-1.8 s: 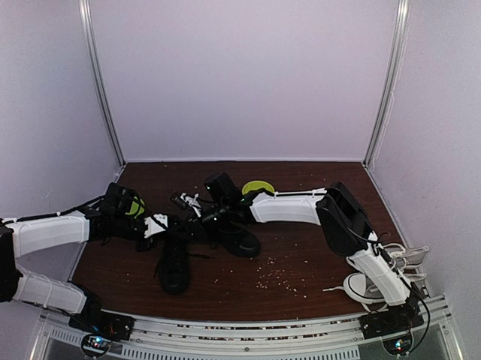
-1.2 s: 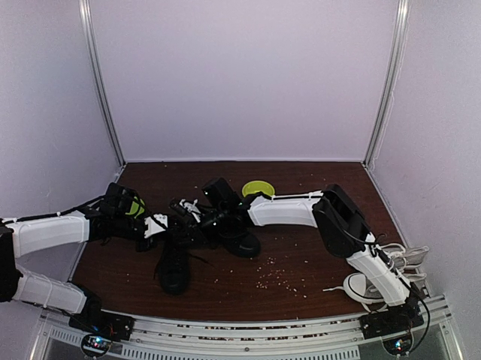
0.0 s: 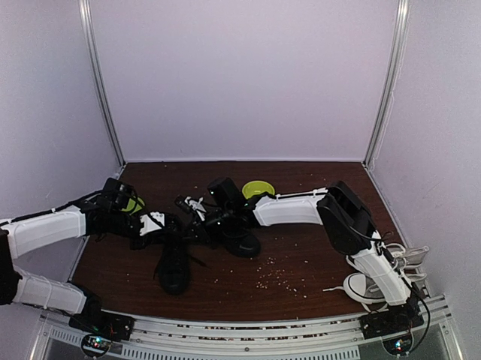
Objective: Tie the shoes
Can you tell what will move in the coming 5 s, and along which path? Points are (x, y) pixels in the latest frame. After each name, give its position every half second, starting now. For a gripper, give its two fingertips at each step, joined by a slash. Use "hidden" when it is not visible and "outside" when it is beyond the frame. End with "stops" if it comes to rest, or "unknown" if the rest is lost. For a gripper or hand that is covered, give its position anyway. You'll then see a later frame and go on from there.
left gripper: (170, 238)/(170, 236) (167, 238)/(167, 236) (166, 238)/(166, 236) (164, 241)/(164, 238) (161, 241)/(161, 238) (159, 241)/(159, 238) stops
right gripper: (183, 241)/(182, 238) (183, 240)/(182, 237) (184, 239)/(183, 236) (188, 238)/(188, 236) (193, 243)/(193, 240) (198, 249)/(198, 246) (188, 240)/(188, 237) (182, 239)/(182, 236) (180, 243)/(180, 238) (183, 249)/(183, 245) (187, 249)/(187, 246)

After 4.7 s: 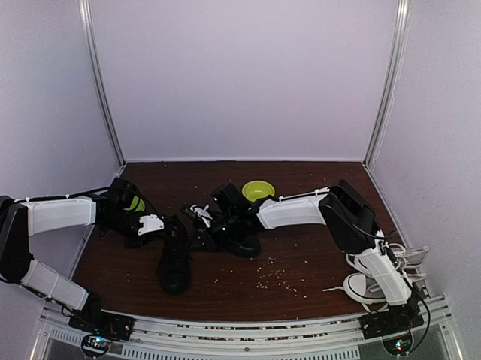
left gripper: (160, 240)/(160, 237) (159, 243)/(157, 234) (179, 241)/(177, 233) (185, 242)/(182, 235) (180, 244)/(179, 239) (177, 245)/(176, 242) (177, 246)/(176, 243) (176, 247)/(175, 243) (174, 246)/(172, 240) (169, 232)/(165, 225) (161, 221)/(157, 215)
right gripper: (185, 250)/(185, 246) (189, 248)/(189, 245) (188, 243)/(188, 240) (187, 240)/(187, 237) (185, 237)/(185, 234) (185, 235)/(185, 232) (185, 233)/(185, 230) (185, 231)/(185, 228) (189, 238)/(189, 235) (183, 248)/(183, 245) (180, 257)/(178, 254)

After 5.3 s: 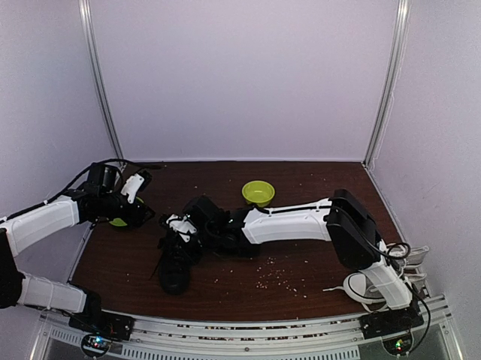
left gripper: (156, 214)/(153, 210) (157, 217)/(154, 212) (158, 218)/(154, 213) (161, 220)/(157, 215) (167, 227)/(164, 221) (154, 237)/(151, 232) (155, 251)/(152, 246) (162, 248)/(160, 241) (164, 245)/(162, 238) (166, 242)/(165, 235) (165, 238)/(165, 235)
right gripper: (178, 263)/(176, 259) (175, 260)/(172, 256) (177, 265)/(174, 261) (181, 265)/(179, 261) (185, 248)/(184, 243) (180, 232)/(180, 227) (174, 237)/(173, 231) (174, 242)/(174, 237) (179, 245)/(178, 241) (183, 248)/(183, 244) (188, 254)/(188, 250)

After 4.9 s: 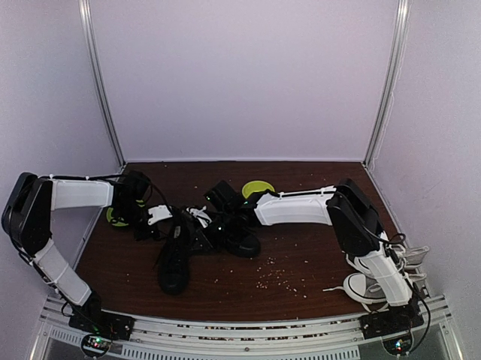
left gripper: (165, 238)/(165, 236) (163, 235)/(163, 232) (160, 232)/(160, 229) (159, 232)/(159, 229) (158, 233)/(158, 230) (159, 238)/(159, 234) (160, 245)/(160, 239) (163, 249)/(163, 242) (167, 247)/(167, 241) (166, 246)/(166, 241) (162, 248)/(162, 243)
right gripper: (188, 253)/(188, 249) (190, 259)/(190, 255) (193, 266)/(192, 262) (194, 268)/(194, 264) (195, 267)/(195, 264) (194, 264)/(193, 261) (191, 260)/(190, 256) (188, 257)/(187, 253) (188, 259)/(187, 252) (187, 260)/(186, 253) (183, 258)/(182, 253)

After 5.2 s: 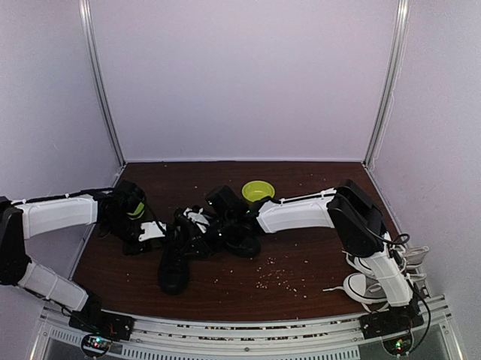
left gripper: (161, 248)/(161, 243) (167, 247)/(167, 242) (174, 245)/(174, 241) (180, 244)/(180, 239) (177, 246)/(177, 241) (176, 247)/(176, 243) (173, 246)/(173, 242) (166, 249)/(167, 244) (160, 261)/(161, 256) (161, 265)/(162, 260) (161, 269)/(163, 264)
right gripper: (181, 257)/(180, 253) (182, 254)/(181, 250) (183, 250)/(182, 246) (183, 247)/(183, 243) (184, 252)/(183, 248) (185, 252)/(185, 249) (186, 252)/(185, 248) stops

